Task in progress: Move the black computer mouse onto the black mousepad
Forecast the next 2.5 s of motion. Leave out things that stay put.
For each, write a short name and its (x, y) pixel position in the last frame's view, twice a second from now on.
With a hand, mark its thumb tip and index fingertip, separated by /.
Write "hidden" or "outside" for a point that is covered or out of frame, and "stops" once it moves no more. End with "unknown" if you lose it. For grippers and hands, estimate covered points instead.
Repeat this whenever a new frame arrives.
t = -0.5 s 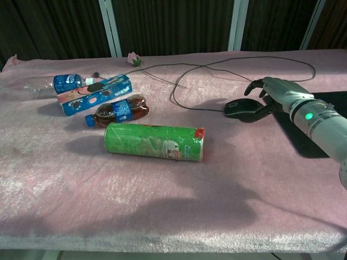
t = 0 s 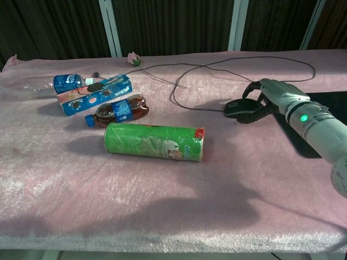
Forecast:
black wired computer mouse: (244, 109) (253, 106) (311, 100) (342, 116) (339, 113) (339, 113)
five-fingered robot hand: (239, 121)/(243, 97) (249, 115)/(255, 97) (307, 108)/(316, 91) outside outside outside

